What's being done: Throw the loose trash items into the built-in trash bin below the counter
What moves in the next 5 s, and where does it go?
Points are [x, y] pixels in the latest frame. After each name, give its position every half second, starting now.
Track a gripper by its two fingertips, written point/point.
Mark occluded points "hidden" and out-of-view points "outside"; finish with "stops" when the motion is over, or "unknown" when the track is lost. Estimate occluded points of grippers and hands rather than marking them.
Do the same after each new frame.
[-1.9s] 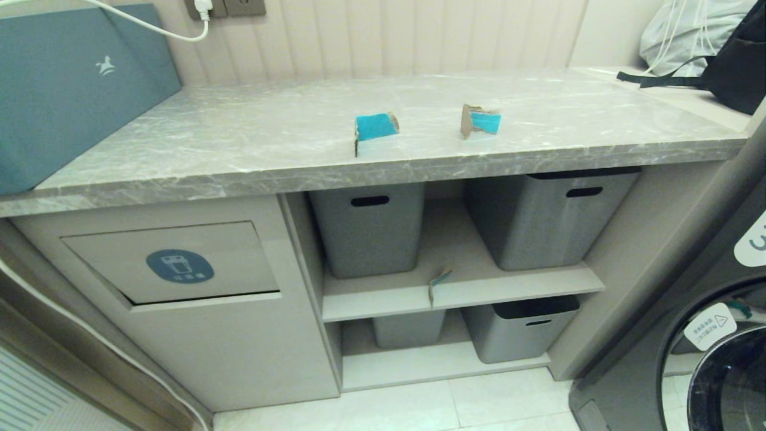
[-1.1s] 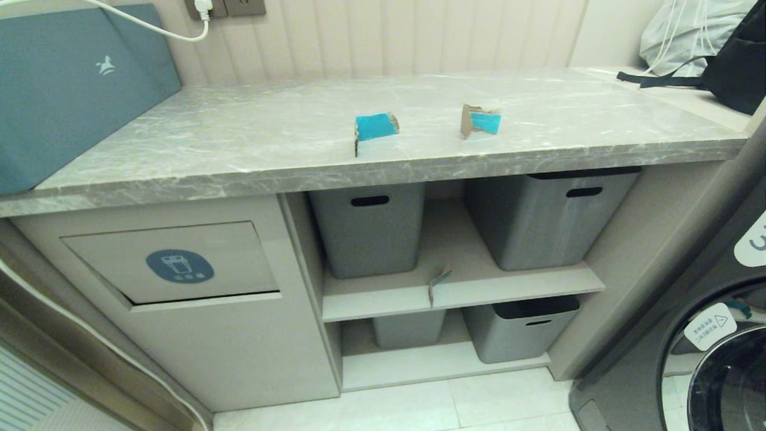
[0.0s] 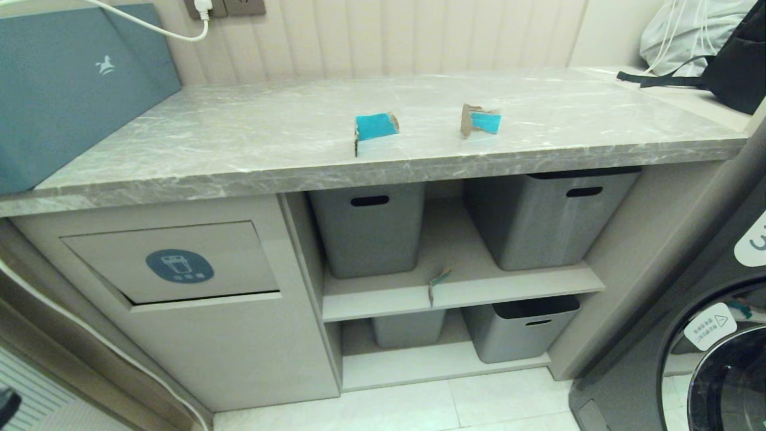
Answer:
long blue cardboard scrap: [375, 128] [375, 128] [375, 128] [375, 128] [375, 128] [375, 128] [375, 128] [374, 127] [355, 110] [225, 115] [97, 205]
robot's left gripper: [23, 393]/[26, 395] [80, 185]/[81, 187] [223, 115]/[225, 116] [292, 110]/[314, 116] [327, 113]/[374, 130] [337, 113]/[392, 131] [346, 119]/[398, 140] [369, 127]/[372, 128] [357, 108]/[359, 109] [221, 106]/[224, 107] [69, 189]/[72, 189]

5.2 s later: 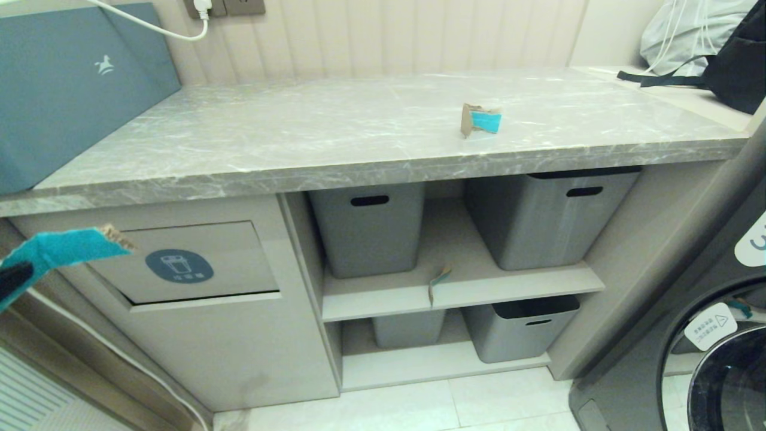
long blue cardboard scrap: [57, 251] [91, 271] [125, 291] [159, 309] [184, 299] [207, 288] [223, 273] [230, 260] [236, 268] [241, 283] [237, 287]
trash bin flap with blue sticker: [175, 262] [175, 262] [175, 262] [175, 262] [175, 262] [174, 260] [173, 253] [172, 244] [171, 243] [171, 245] [174, 255]
robot's left gripper: [42, 258]/[46, 259] [63, 319]/[67, 319] [103, 333]/[106, 333] [149, 321]/[152, 321] [180, 303]/[182, 303] [201, 292]/[203, 292] [220, 279]/[221, 280] [227, 265]/[229, 265] [227, 262]/[231, 262] [213, 264]/[243, 266] [201, 269]/[243, 272]

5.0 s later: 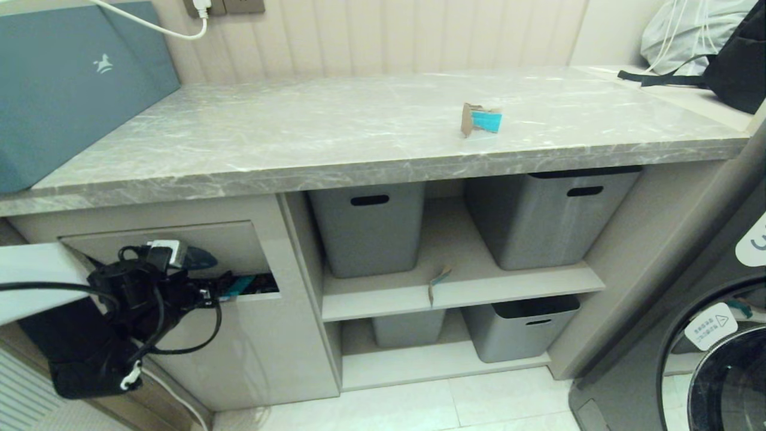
robot's left gripper: [201, 269]/[243, 272] [200, 277]/[229, 279] [192, 286]/[194, 286] [186, 302]/[189, 303] [214, 291]/[216, 292] [259, 218]/[261, 220] [351, 108]/[353, 110] [432, 105]/[434, 106] [464, 117]/[490, 130] [466, 111]/[518, 136] [461, 109]/[519, 135]

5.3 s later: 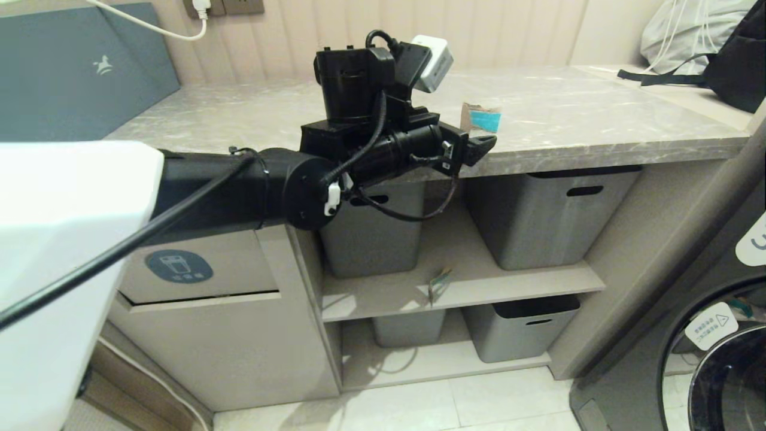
robot's left gripper: [455, 112]/[513, 139] [455, 108]/[515, 133] [470, 111]/[501, 124] [484, 127]/[486, 128] [477, 114]/[479, 115] [473, 103]/[475, 104] [441, 94]/[443, 95] [365, 108]/[367, 109] [221, 187]/[222, 187] [109, 370]/[111, 371] outside

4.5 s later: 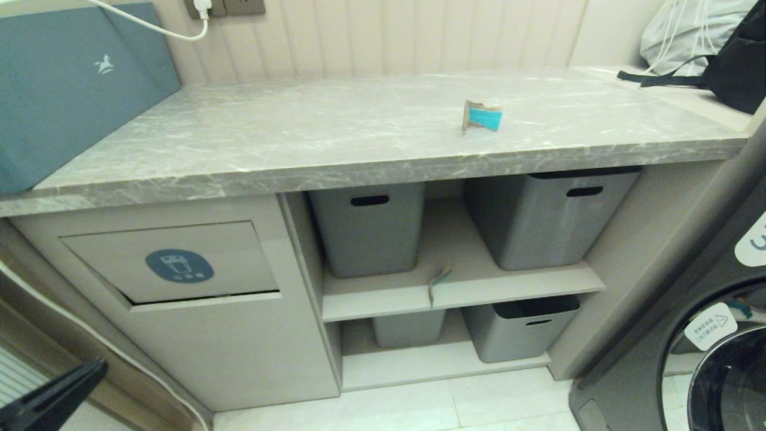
brown and blue cardboard scrap: [481, 117] [481, 117] [481, 117] [481, 117] [482, 117] [482, 118] [424, 120] [416, 120] stops
trash bin flap with blue sticker: [175, 262] [175, 262] [175, 262] [175, 262] [175, 262] [176, 260] [133, 260] [127, 260] stops
robot's left gripper: [114, 359]/[116, 360] outside outside outside stops

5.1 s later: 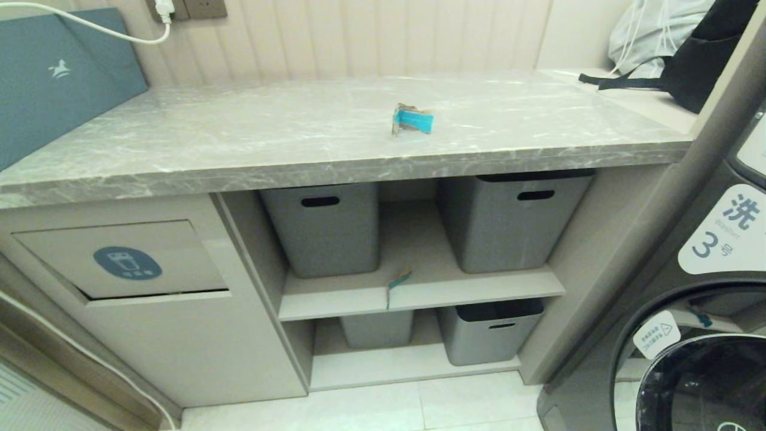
brown and blue cardboard scrap: [412, 120] [298, 127] [183, 141] stops
trash bin flap with blue sticker: [124, 260] [25, 320] [2, 393] stops
robot's left gripper: outside outside outside outside outside [60, 40]/[61, 40] [99, 90]/[101, 91] [116, 114]/[156, 124] [123, 122]/[187, 135] [138, 122]/[207, 135] [143, 136]/[213, 149]

